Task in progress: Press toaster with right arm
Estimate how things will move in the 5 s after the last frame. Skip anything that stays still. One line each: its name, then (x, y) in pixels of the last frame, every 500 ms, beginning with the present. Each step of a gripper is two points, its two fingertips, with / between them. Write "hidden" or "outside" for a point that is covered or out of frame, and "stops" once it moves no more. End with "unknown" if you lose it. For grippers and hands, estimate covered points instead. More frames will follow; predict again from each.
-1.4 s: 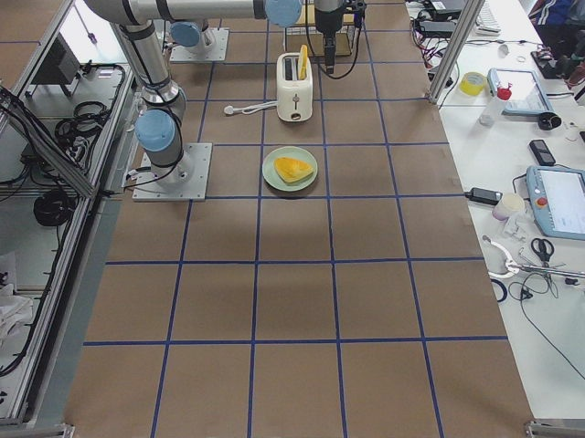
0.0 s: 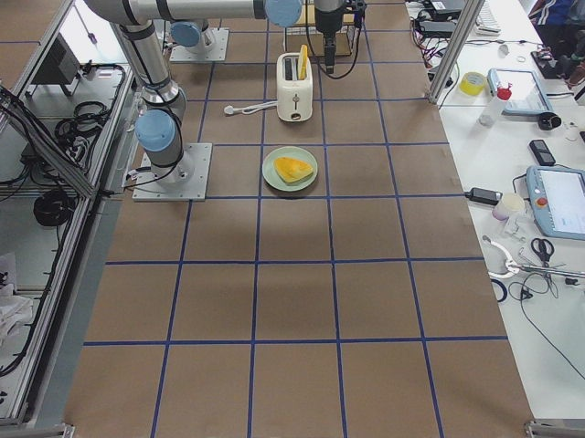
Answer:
black robot gripper: (330, 74)/(330, 72) (330, 74)/(330, 72) (330, 74)/(330, 72) (326, 69)/(326, 67) (316, 66)/(316, 64) (307, 84)/(307, 82) (303, 94)/(303, 92) (299, 103)/(299, 101) (296, 111)/(296, 109) (300, 108)/(300, 107) (304, 106)/(304, 104)

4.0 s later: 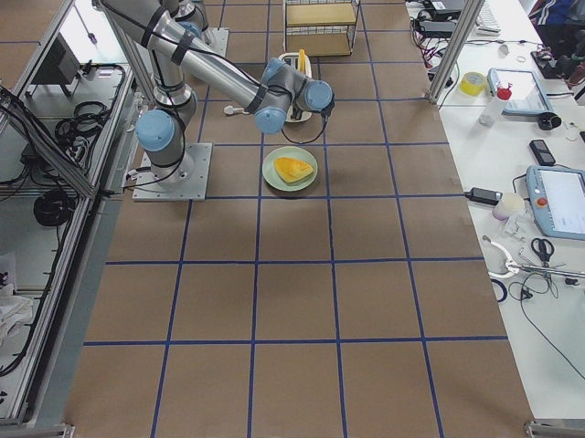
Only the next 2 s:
black robot gripper: (296, 111)/(296, 109) (300, 108)/(300, 107) (304, 106)/(304, 104) (308, 99)/(308, 97) (314, 68)/(314, 67)

